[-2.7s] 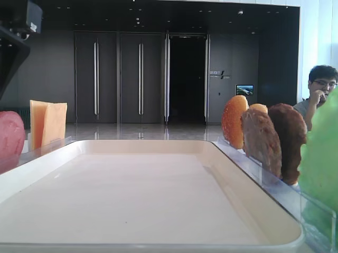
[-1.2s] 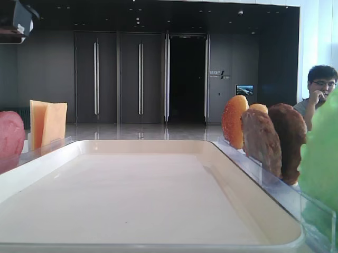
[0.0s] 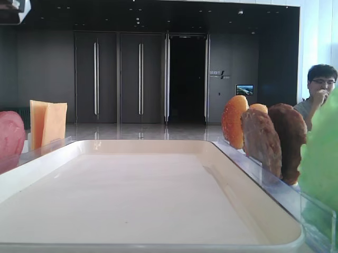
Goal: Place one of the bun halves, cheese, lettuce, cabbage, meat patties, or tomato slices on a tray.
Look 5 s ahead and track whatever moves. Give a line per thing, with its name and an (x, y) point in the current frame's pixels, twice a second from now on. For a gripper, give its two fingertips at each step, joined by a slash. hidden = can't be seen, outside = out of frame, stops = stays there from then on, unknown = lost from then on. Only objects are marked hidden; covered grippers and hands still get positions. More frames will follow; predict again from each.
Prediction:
toasted bun half: hidden hidden hidden (66, 53) (107, 56) (112, 65) (129, 100) (131, 125) (148, 145) (142, 156) (136, 168)
robot's left gripper: outside outside outside (58, 6)/outside (87, 27)/(96, 14) (78, 37)/(85, 26) (105, 90)/(111, 79) (106, 109)/(112, 100) (126, 138)/(132, 129) (126, 142)/(132, 133) (115, 154)/(122, 145)

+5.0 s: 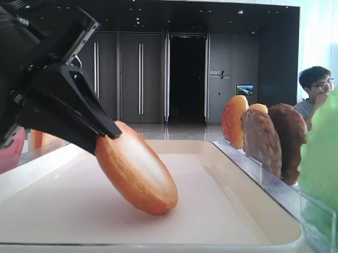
toasted bun half: (136, 169) (135, 171) (127, 180) (120, 195) (119, 206) stops
robot's left gripper: (114, 156)/(121, 147) (110, 160)/(117, 151) (93, 179)/(124, 143) (64, 202)/(104, 163) (76, 145)/(111, 109) (53, 91)/(86, 68) outside outside outside stops

